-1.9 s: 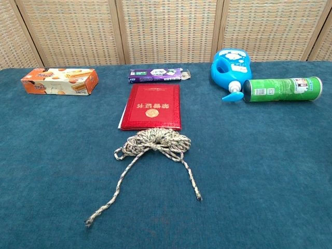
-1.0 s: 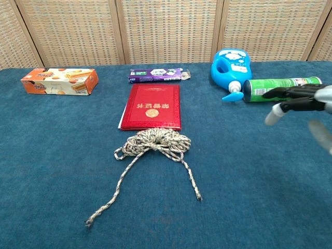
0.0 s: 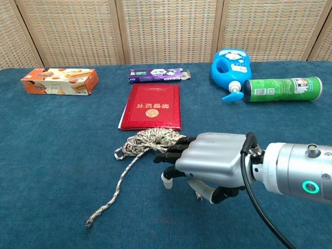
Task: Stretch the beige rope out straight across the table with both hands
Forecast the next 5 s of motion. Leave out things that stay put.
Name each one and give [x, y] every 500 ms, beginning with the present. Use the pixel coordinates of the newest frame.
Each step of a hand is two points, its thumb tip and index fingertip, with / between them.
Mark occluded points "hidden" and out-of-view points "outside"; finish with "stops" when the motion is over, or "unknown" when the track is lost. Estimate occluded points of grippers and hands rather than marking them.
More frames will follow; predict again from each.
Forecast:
right robot hand: [190, 181]/[169, 188] [202, 187]/[187, 195] [228, 172]/[216, 180] [231, 156]/[218, 160] [232, 168]/[220, 157] [223, 169]/[215, 158] [218, 171]/[212, 160] [217, 173]/[213, 163] [217, 171]/[216, 166] [214, 168]/[214, 164] [213, 165]/[213, 161]

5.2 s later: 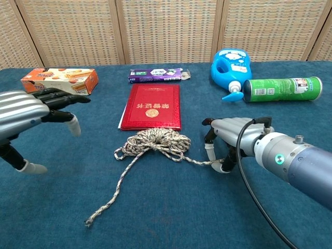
beige braided rope: [153, 148] [153, 148] [153, 148] [153, 148] [153, 148] [154, 148] [154, 148] [153, 148] [153, 143] [150, 139] [150, 138]
left robot hand: [46, 170]/[77, 134] [58, 205]/[87, 181] [78, 215]/[100, 197] [92, 216]/[107, 204] [100, 216]/[112, 207] [106, 220]/[116, 214] [110, 220]/[115, 217] [103, 208]/[106, 204] [44, 150]/[46, 148] [8, 126]/[9, 123] outside
right robot hand: [213, 164]/[213, 160] [213, 164]/[213, 160] [215, 163]/[215, 160] [214, 165]/[214, 161] [214, 167]/[214, 163] [214, 167]/[214, 163] [215, 167]/[215, 163] [215, 165]/[215, 161] [226, 145]/[226, 142] [257, 126]/[257, 122] [275, 119]/[275, 116]

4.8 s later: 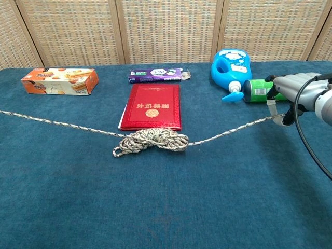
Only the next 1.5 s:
right robot hand: [274, 119]/[274, 115] [275, 120]/[275, 117] [275, 111]/[265, 72] outside

